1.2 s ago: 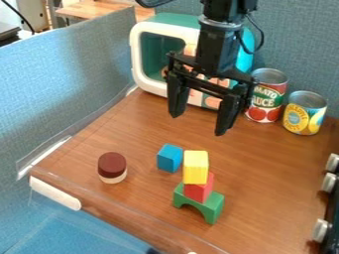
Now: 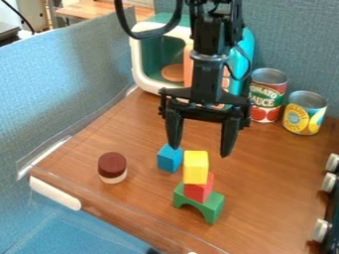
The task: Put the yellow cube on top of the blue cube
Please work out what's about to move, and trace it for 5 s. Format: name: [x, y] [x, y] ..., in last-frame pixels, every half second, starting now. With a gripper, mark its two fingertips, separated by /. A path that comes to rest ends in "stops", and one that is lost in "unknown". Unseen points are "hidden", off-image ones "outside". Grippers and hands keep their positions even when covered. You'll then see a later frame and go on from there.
yellow cube: [195, 167] [195, 167] [198, 168] [186, 143] [166, 116] [166, 123] [172, 136] [172, 142] stops
black robot gripper: [174, 148]/[224, 156] [172, 161]/[220, 168] [179, 165]/[219, 170] [169, 142]/[199, 146] [150, 111]/[175, 119] [152, 117]/[172, 127] [159, 130]/[178, 140] [159, 137]/[180, 146] [158, 139]/[178, 147] [156, 136]/[182, 145] [154, 134]/[187, 144]

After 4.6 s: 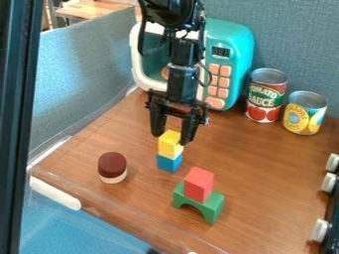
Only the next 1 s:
black robot gripper: [156, 136]/[183, 145] [160, 129]/[193, 140] [190, 105]/[225, 120]

